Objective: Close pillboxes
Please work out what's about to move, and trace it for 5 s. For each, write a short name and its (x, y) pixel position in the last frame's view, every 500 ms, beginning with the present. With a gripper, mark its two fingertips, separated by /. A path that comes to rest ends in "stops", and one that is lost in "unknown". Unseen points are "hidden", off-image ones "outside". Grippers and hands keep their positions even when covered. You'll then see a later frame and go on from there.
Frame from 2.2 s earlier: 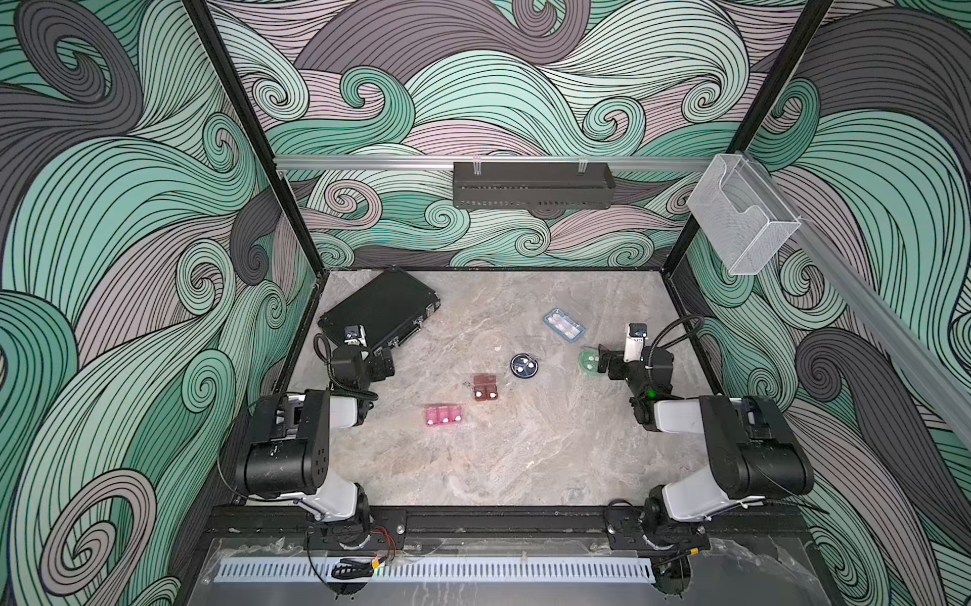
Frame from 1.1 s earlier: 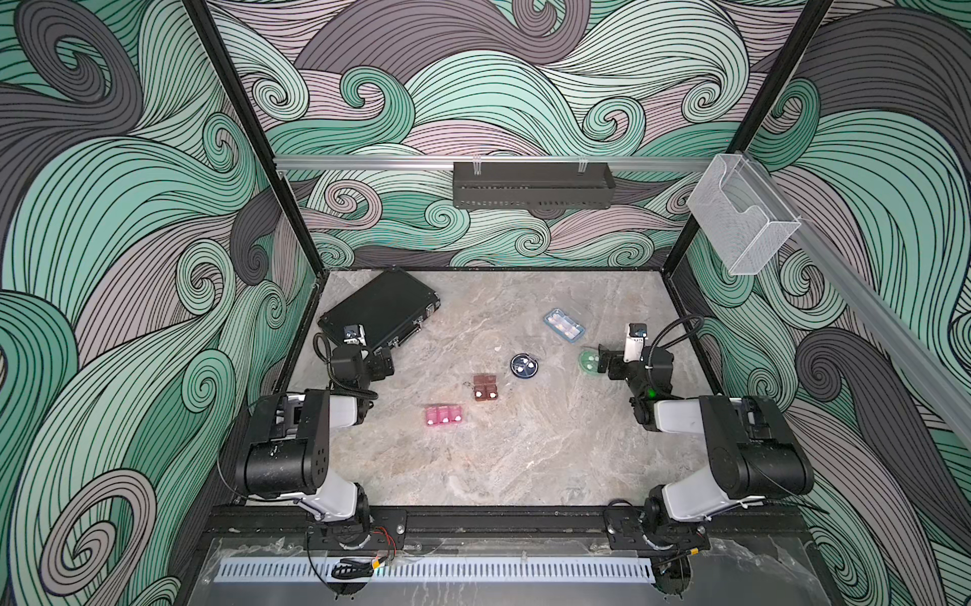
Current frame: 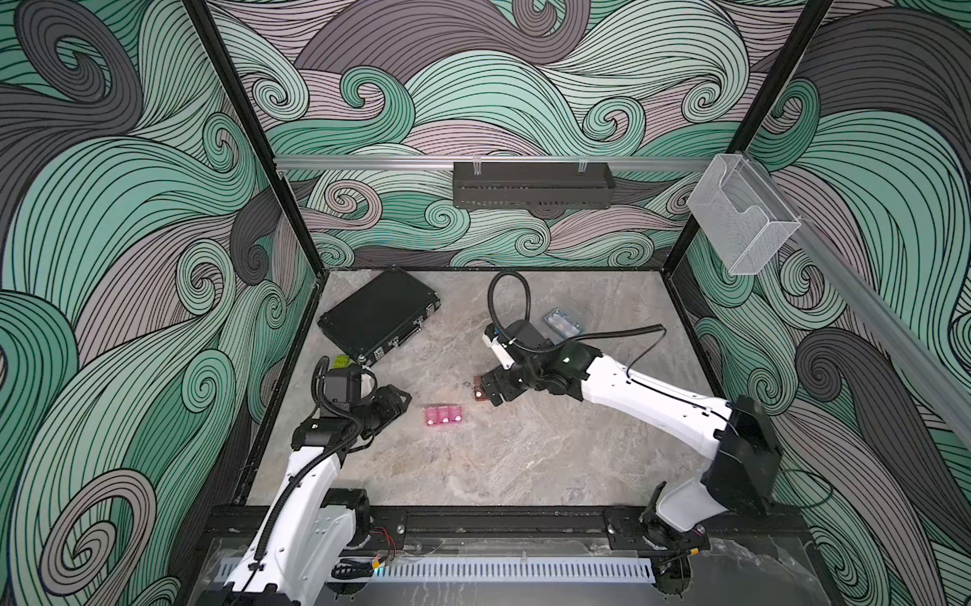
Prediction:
robot's left gripper: (393, 411)/(409, 397) (412, 426)/(425, 414) (419, 423)/(428, 414) (422, 426)/(430, 419) stops
robot's right gripper: (482, 387)/(511, 368) (459, 383)/(476, 375) (452, 387)/(467, 381) (453, 393)/(467, 388) (454, 402)/(466, 397) (455, 407)/(466, 403) (454, 414)/(468, 409) (455, 419)/(469, 414) stops

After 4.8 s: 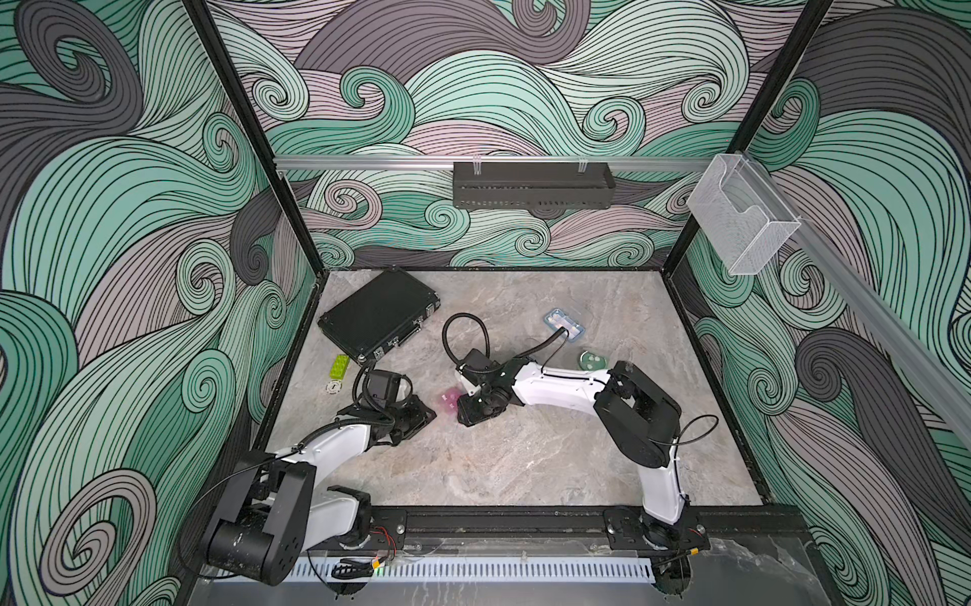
pink three-compartment pillbox: (452, 403) (452, 405) (453, 406) (454, 406) (457, 404) (466, 399) (467, 398) (467, 398) (471, 403) (485, 421) (485, 421)
robot's left gripper: (428, 422)/(435, 416) (427, 417)/(436, 411) (428, 415)/(435, 409) (435, 419)/(440, 415) (440, 415)/(446, 411) (444, 402)/(450, 398) (448, 377)/(454, 374) (451, 375)/(455, 373) (457, 389)/(461, 387) (457, 418)/(463, 416) (458, 419)/(466, 416)
robot's right gripper: (459, 420)/(473, 415) (460, 417)/(476, 413) (462, 413)/(478, 409) (462, 406)/(476, 401) (463, 401)/(476, 396) (473, 400)/(485, 396) (487, 401)/(497, 399) (497, 409)/(507, 409) (503, 400)/(514, 400) (513, 400)/(525, 401) (509, 410)/(520, 412)

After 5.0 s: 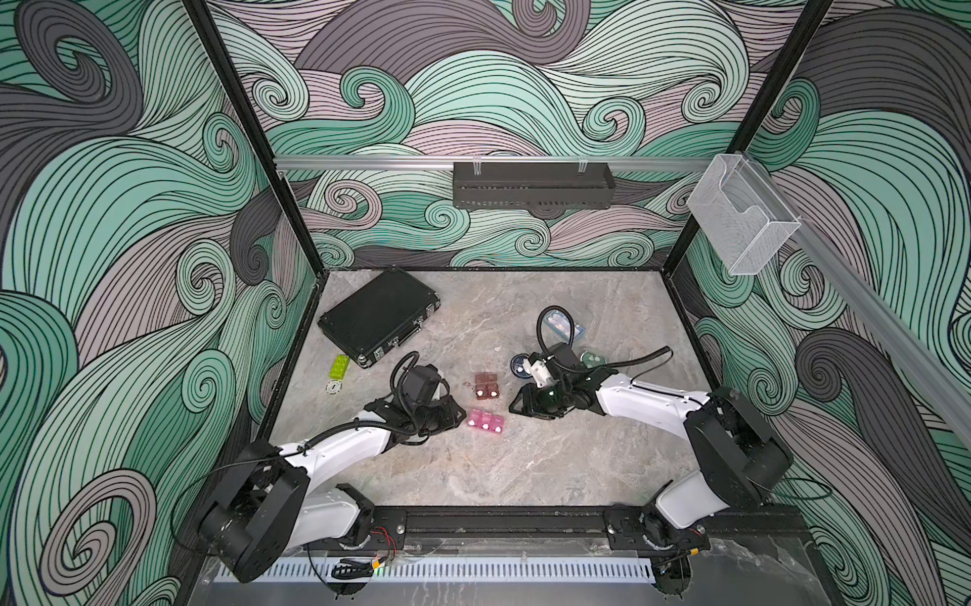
robot's left gripper: (457, 418)/(465, 415) (463, 420)/(471, 417) (467, 418)/(474, 416) (471, 418)/(476, 417) (472, 419)/(477, 417) (473, 419)/(477, 417) (474, 418)/(478, 417) (474, 418)/(478, 416) (474, 415)/(477, 414) (476, 418)/(480, 417) (474, 425)/(477, 424)
robot's right gripper: (509, 410)/(521, 412) (502, 418)/(514, 421) (501, 420)/(513, 423) (500, 425)/(512, 427) (496, 426)/(508, 427) (497, 426)/(507, 428) (498, 427)/(507, 428) (498, 427)/(506, 429) (498, 426)/(505, 427) (497, 427)/(509, 428) (508, 424)/(521, 424)

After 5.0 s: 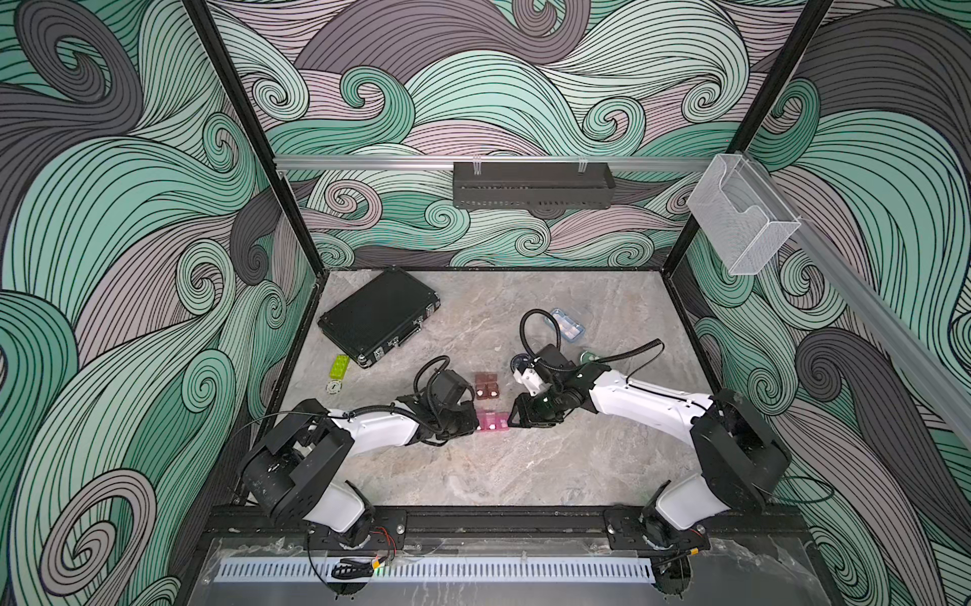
robot's right gripper: (508, 424)/(521, 424) (497, 405)/(505, 405) (488, 408)/(495, 408) (487, 414)/(493, 414) (487, 416)/(493, 416) (485, 420)/(492, 418) stops

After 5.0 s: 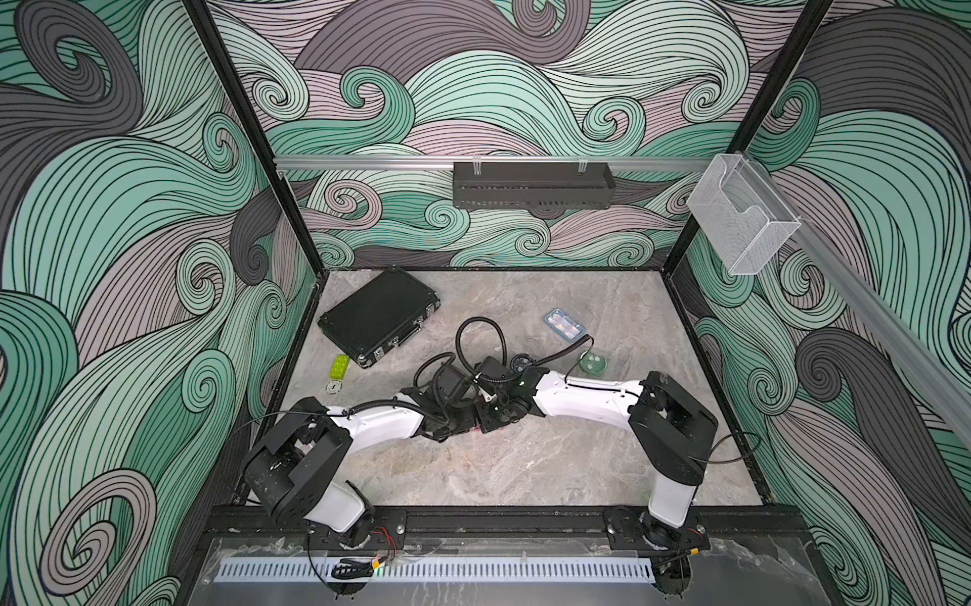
robot's left gripper: (469, 423)/(470, 423) (469, 423)/(470, 423) (469, 423)/(470, 423) (469, 423)/(471, 423) (470, 422)/(472, 422) (469, 419)/(473, 418) (462, 419)/(475, 416) (448, 398)/(463, 395) (458, 395)/(472, 392) (460, 402)/(474, 398) (458, 414)/(473, 411)
robot's right gripper: (485, 423)/(486, 423) (486, 424)/(486, 424) (484, 416)/(485, 416) (485, 431)/(485, 431) (511, 446)/(512, 446) (511, 435)/(518, 434) (498, 423)/(505, 420) stops

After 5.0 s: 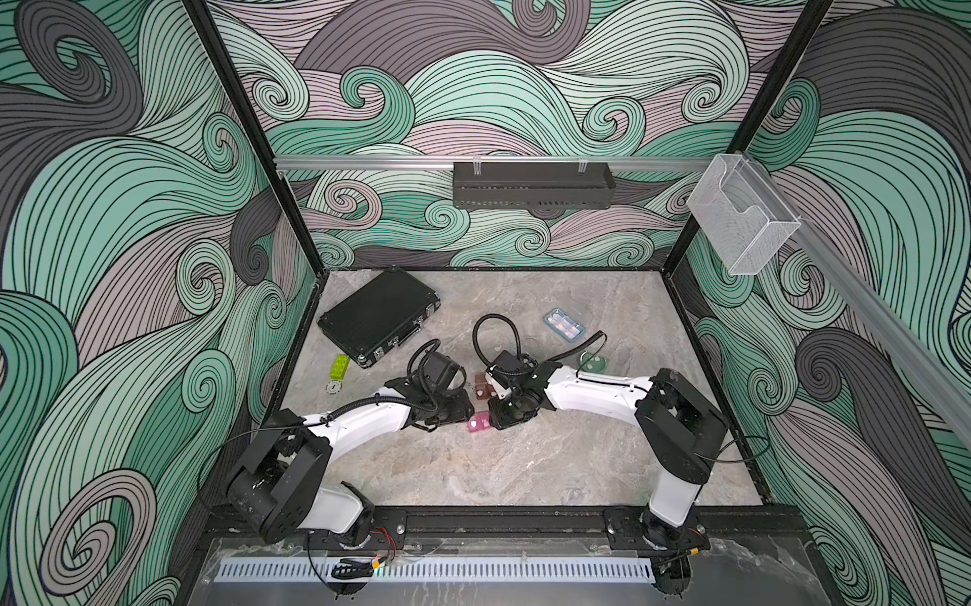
robot's left gripper: (459, 414)/(473, 411) (459, 421)/(474, 419) (458, 424)/(472, 422) (460, 421)/(470, 419) (460, 417)/(477, 415) (449, 393)/(467, 388) (450, 408)/(463, 405) (454, 414)/(463, 412) (457, 415)/(466, 413) (460, 410)/(467, 409) (452, 412)/(467, 409)

